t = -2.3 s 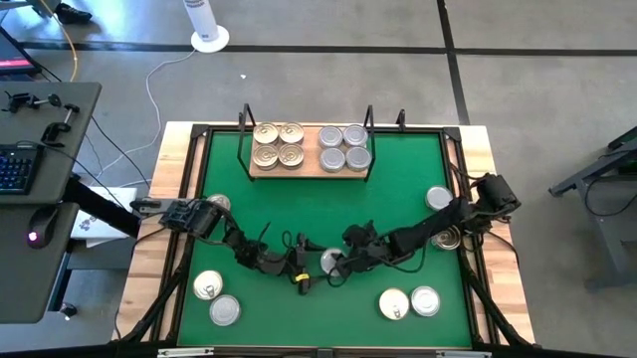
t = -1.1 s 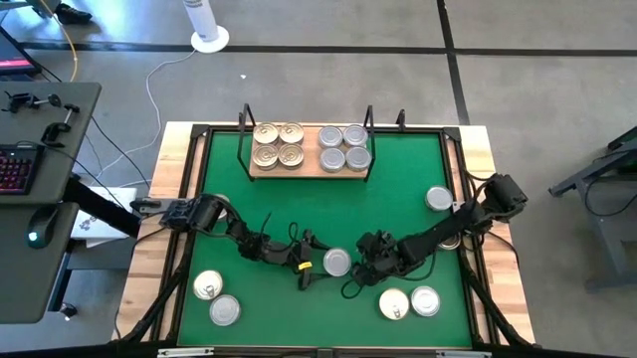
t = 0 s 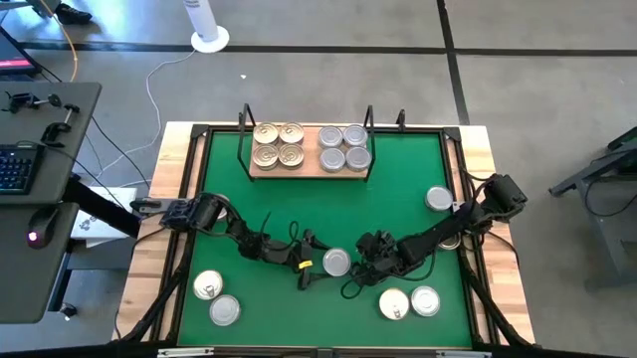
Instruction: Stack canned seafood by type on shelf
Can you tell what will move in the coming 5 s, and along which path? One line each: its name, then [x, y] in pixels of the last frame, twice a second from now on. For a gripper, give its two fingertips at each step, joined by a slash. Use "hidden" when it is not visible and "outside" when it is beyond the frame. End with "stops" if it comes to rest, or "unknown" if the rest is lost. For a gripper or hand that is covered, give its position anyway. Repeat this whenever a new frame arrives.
robot's right gripper: [347, 261]/[360, 246] [342, 262]/[355, 247] [342, 262]/[354, 246] [343, 259]/[356, 244] [344, 258]/[356, 244] [344, 256]/[357, 241] [345, 256]/[357, 241] [348, 253]/[361, 238] [347, 254]/[359, 236] [326, 258]/[335, 239] [330, 247]/[331, 245]

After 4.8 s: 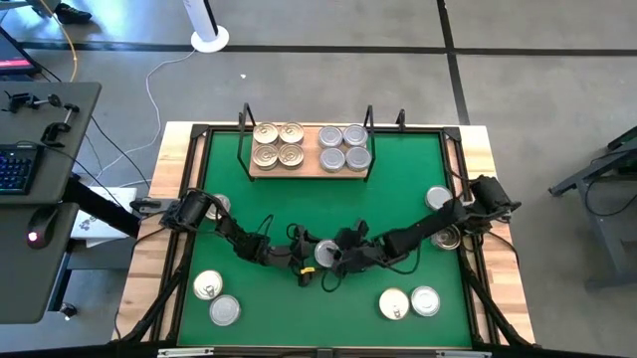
silver can: [327, 253] [325, 256] [324, 255] [323, 254] [323, 253] [325, 253] [325, 252] [327, 230] [331, 153] [331, 136] [329, 133]
robot's left gripper: [325, 245]/[328, 269] [326, 245]/[329, 270] [323, 242]/[327, 266] [322, 242]/[326, 266] [323, 242]/[326, 266] [326, 239]/[330, 264] [325, 243]/[328, 266] [323, 226]/[330, 250] [324, 133]/[338, 150] [325, 127]/[337, 143] [321, 125]/[336, 141]
robot's right gripper: [327, 248]/[332, 240] [331, 247]/[331, 247] [331, 247]/[331, 247] [325, 254]/[325, 254] [326, 255]/[326, 255] [326, 255]/[326, 254] [328, 255]/[328, 255] [362, 249]/[362, 249] [368, 248]/[368, 248] stops

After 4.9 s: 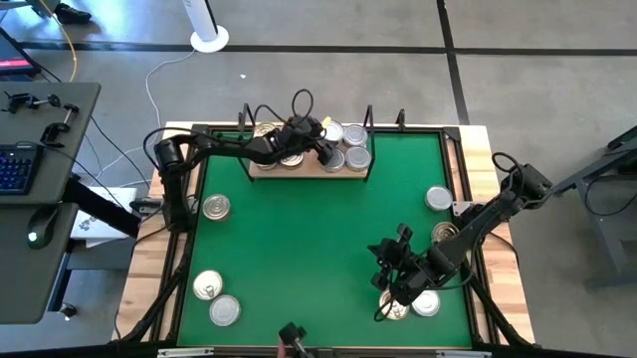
robot's left gripper: [322, 125]/[336, 141] [319, 121]/[334, 137] [321, 122]/[335, 139] [325, 118]/[336, 137] [323, 117]/[332, 137] [325, 121]/[334, 140] [323, 123]/[332, 142] [323, 123]/[332, 143] [320, 123]/[329, 143] [314, 122]/[324, 141] [304, 117]/[315, 137]
robot's right gripper: [368, 248]/[368, 248] [368, 248]/[368, 248] [350, 185]/[350, 185] [332, 120]/[332, 120] [325, 129]/[325, 128] [327, 132]/[327, 132] stops

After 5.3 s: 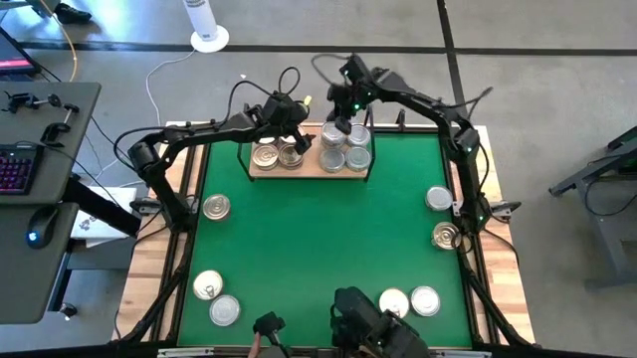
robot's left gripper: [302, 116]/[315, 136] [298, 124]/[312, 144] [286, 136]/[302, 154] [286, 142]/[303, 162] stops
robot's right gripper: [326, 122]/[326, 122] [344, 116]/[344, 116] [373, 124]/[373, 124] [388, 126]/[392, 122] [380, 133]/[383, 131] [368, 135]/[368, 135] [363, 135]/[364, 135] [383, 133]/[383, 133] [388, 151]/[388, 151] [373, 161]/[373, 161] [367, 160]/[367, 160]

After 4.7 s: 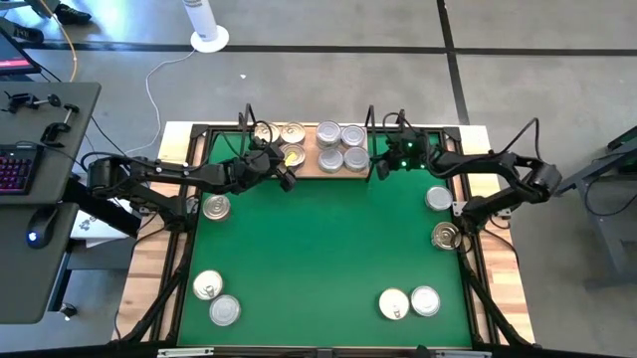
robot's left gripper: [284, 144]/[301, 163] [284, 144]/[300, 163] [284, 144]/[300, 163] [284, 144]/[300, 163] [284, 144]/[300, 163] [283, 144]/[300, 163] [290, 159]/[306, 180] [272, 189]/[289, 208] [225, 184]/[236, 189] [211, 190]/[211, 190] [217, 206]/[217, 206]
robot's right gripper: [369, 159]/[369, 159] [364, 161]/[364, 161] [376, 146]/[376, 146] [367, 139]/[367, 139] [362, 137]/[362, 137] [392, 131]/[392, 131] [399, 187]/[399, 187] [372, 213]/[372, 213] [359, 227]/[359, 227] [357, 233]/[357, 233] [357, 235]/[357, 235]

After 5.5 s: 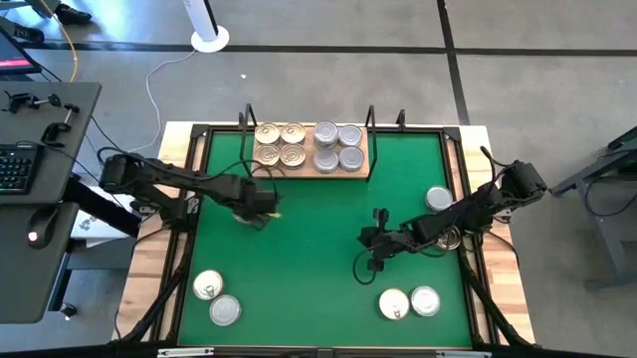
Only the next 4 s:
gold can: [245, 211] [338, 237] [338, 237] [334, 235] [329, 238] [323, 237] stops
robot's left gripper: [247, 210]/[247, 210] [303, 226]/[303, 226] [306, 230]/[307, 231] [313, 228]/[314, 246] [324, 230]/[324, 250] [319, 232]/[320, 249] [306, 236]/[307, 253] stops
robot's right gripper: [357, 239]/[357, 239] [353, 236]/[353, 236] [358, 236]/[358, 229] [348, 245]/[350, 222] [331, 252]/[331, 228] [327, 253]/[326, 230] stops

